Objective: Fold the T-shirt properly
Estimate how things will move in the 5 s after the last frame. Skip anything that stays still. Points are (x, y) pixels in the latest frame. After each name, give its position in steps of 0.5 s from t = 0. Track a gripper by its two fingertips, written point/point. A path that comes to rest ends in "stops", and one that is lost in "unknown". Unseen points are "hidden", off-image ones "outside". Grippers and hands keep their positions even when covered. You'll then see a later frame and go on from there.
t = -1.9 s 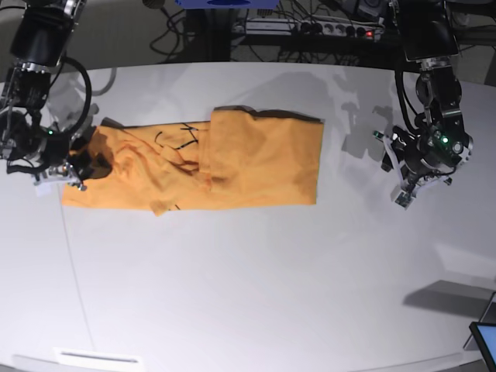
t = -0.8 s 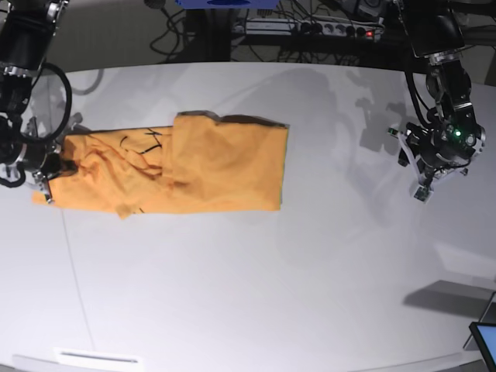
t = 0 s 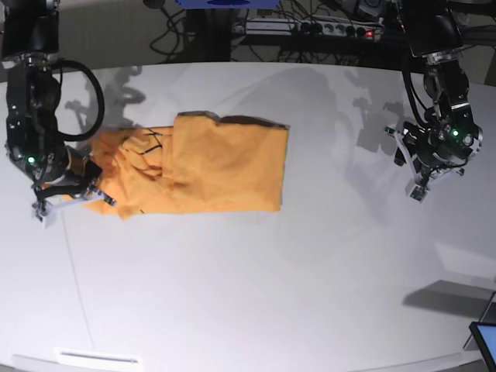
orange T-shirt: (184, 167) (208, 166) (247, 166) (283, 166) (290, 168) (292, 168) stops
robot's left gripper: (407, 163)/(394, 156) (413, 154)/(400, 145) (410, 154)/(398, 144) (409, 155)/(397, 146) (408, 152)/(396, 143) (408, 144)/(396, 134) (405, 134)/(394, 124) (404, 131)/(393, 121) (404, 132)/(393, 122) (404, 131)/(393, 121) (430, 99)/(430, 99)
robot's right gripper: (94, 188)/(92, 186) (151, 181)/(148, 179) (223, 173)/(220, 173) (292, 160)/(289, 160) (312, 169)/(309, 169) (321, 167)/(318, 168) (325, 169)/(322, 170) (324, 177)/(321, 177) (342, 182)/(325, 183) (334, 193)/(317, 195) (284, 173)/(283, 173)

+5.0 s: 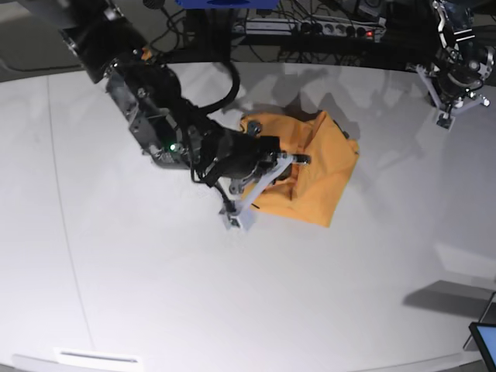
robot's right gripper: (284, 173)/(283, 173) (289, 157)/(288, 157) (287, 154)/(286, 154) (287, 153)/(286, 153) (321, 153)/(320, 153) (332, 150)/(332, 150) (292, 159)/(291, 159) (295, 159)/(295, 159) (311, 164)/(311, 164) (303, 179)/(303, 179) (304, 194)/(304, 194)

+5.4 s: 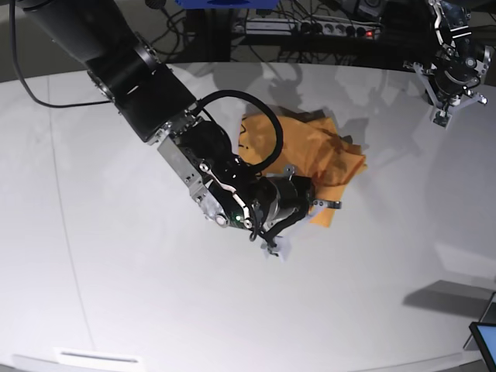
orange T-shirt: (297, 167) (300, 167) (300, 167) (300, 167) (300, 167) (300, 167) (300, 167) (300, 167) (295, 168) (289, 168) (285, 167)
robot's left gripper: (428, 96)/(427, 96) (428, 96)/(428, 95) (428, 96)/(428, 96) (428, 95)/(428, 95) (430, 121)/(430, 121) (424, 181)/(424, 181) (384, 212)/(384, 212) (361, 194)/(361, 194) (360, 187)/(360, 187) (367, 185)/(367, 185) (368, 184)/(368, 184)
robot's right gripper: (309, 197)/(309, 196) (310, 196)/(309, 196) (304, 202)/(304, 202) (327, 198)/(327, 198) (301, 202)/(301, 202) (287, 204)/(286, 204) (281, 190)/(281, 190) (281, 189)/(280, 189) (248, 198)/(247, 197) (242, 187)/(241, 187) (242, 188)/(242, 188)

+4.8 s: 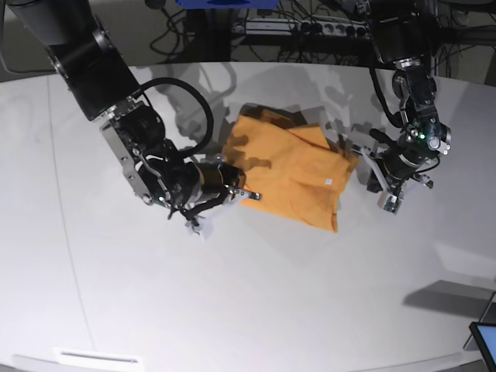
robot's left gripper: (367, 185)/(367, 185) (370, 188)/(370, 187) (371, 189)/(371, 189) (372, 189)/(371, 189) (372, 207)/(372, 207) (336, 204)/(336, 204) (373, 210)/(373, 210) (476, 149)/(476, 149) (466, 119)/(466, 119) (432, 65)/(432, 65) outside
robot's right gripper: (238, 183)/(238, 182) (272, 193)/(272, 192) (244, 175)/(243, 175) (234, 165)/(233, 165) (244, 162)/(244, 162) (238, 144)/(238, 144) (241, 153)/(240, 153) (197, 144)/(197, 144) (98, 119)/(98, 119) (92, 40)/(92, 40) outside

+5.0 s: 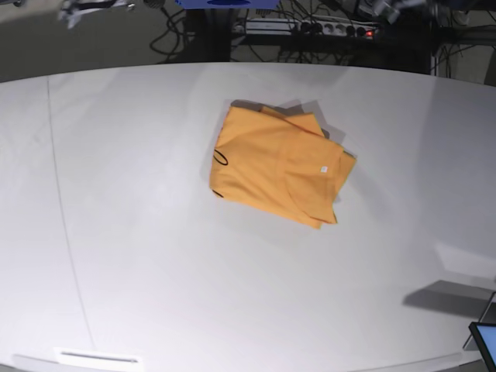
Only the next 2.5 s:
robot's left gripper: outside outside outside (287, 9)/(287, 9) stops
robot's right gripper: outside outside (105, 11)/(95, 12) (115, 14)/(105, 16) stops

